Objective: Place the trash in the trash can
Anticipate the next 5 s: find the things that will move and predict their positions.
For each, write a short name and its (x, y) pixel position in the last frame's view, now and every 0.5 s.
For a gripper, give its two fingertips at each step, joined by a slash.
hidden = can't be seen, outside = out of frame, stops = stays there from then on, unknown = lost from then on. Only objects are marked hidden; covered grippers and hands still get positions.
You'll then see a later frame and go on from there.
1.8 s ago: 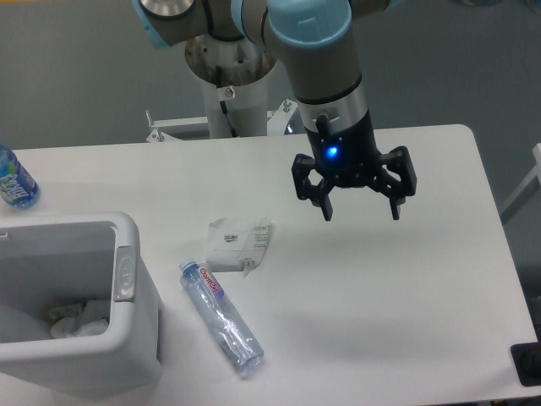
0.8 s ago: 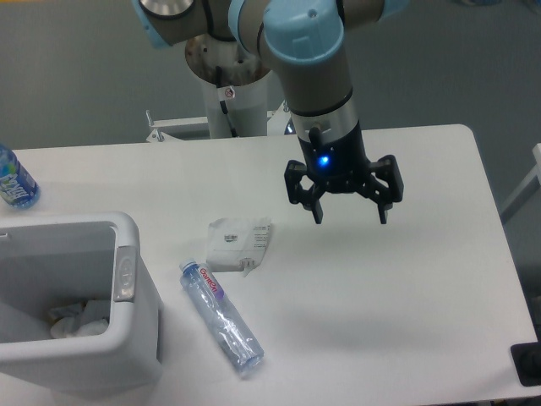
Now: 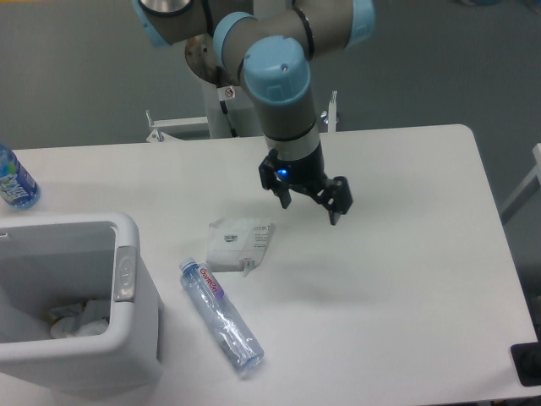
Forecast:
white plastic wrapper: (239, 244) (239, 244) (239, 244) (239, 244) (238, 246) (240, 243) (247, 231) (254, 220) (257, 209) (209, 206) (123, 224)
gripper: (337, 220)/(290, 207) (295, 232)/(264, 205) (272, 238)/(244, 208) (257, 244)/(230, 214) (256, 245)/(233, 221) (247, 236)/(247, 236) (266, 222)/(266, 222) (273, 210)/(273, 210) (270, 201)/(270, 201) (232, 205)/(232, 205) (133, 217)/(133, 217)

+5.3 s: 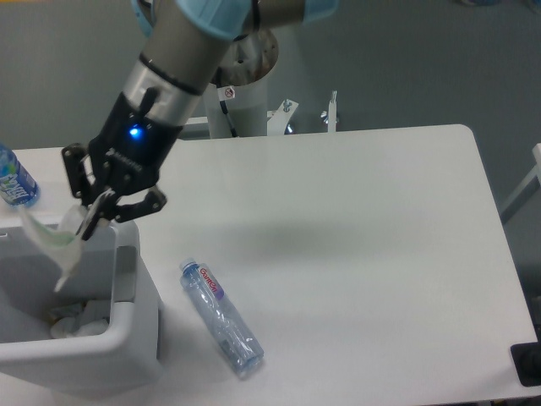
white plastic wrapper: (61, 242) (52, 272) (81, 306) (88, 314) stops
gripper: (84, 236)/(84, 236) (69, 266)/(43, 249) (100, 275)/(36, 236) (223, 279)/(153, 269) (295, 306)/(236, 317) (294, 334)/(242, 346) (288, 340)/(239, 353) (279, 343)/(232, 356) (273, 345)/(227, 358) (272, 347)/(226, 359) (268, 348)/(229, 358)

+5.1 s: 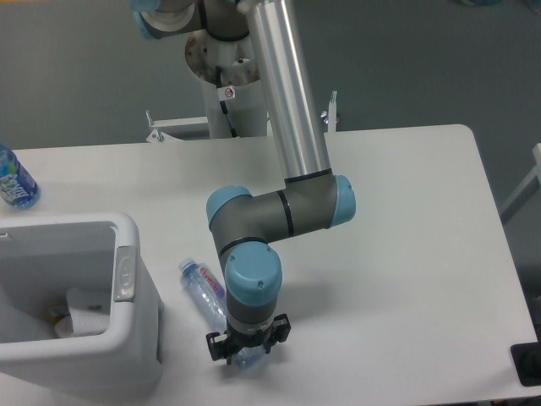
clear plastic bottle: (222, 316) (229, 308) (231, 307) (235, 308) (248, 311) (262, 306) (277, 300) (239, 301) (169, 301) (76, 297) (73, 284)
gripper: (266, 348)/(230, 358) (263, 349)/(232, 357) (263, 349)/(233, 357) (263, 351)/(235, 358) (279, 358)/(248, 365) (319, 360)/(281, 368) (331, 342)/(287, 345) (303, 337)/(253, 337) (206, 345)/(151, 340) (107, 342)/(50, 332) (55, 351)/(0, 339)

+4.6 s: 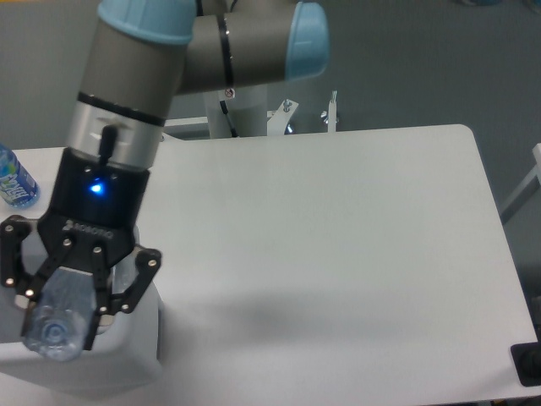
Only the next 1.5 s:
clear plastic bottle: (56, 296) (78, 281) (72, 295) (64, 321)
gripper: (91, 342)/(33, 332) (57, 351)/outside (102, 333)/(11, 314) (298, 286)/(213, 300)

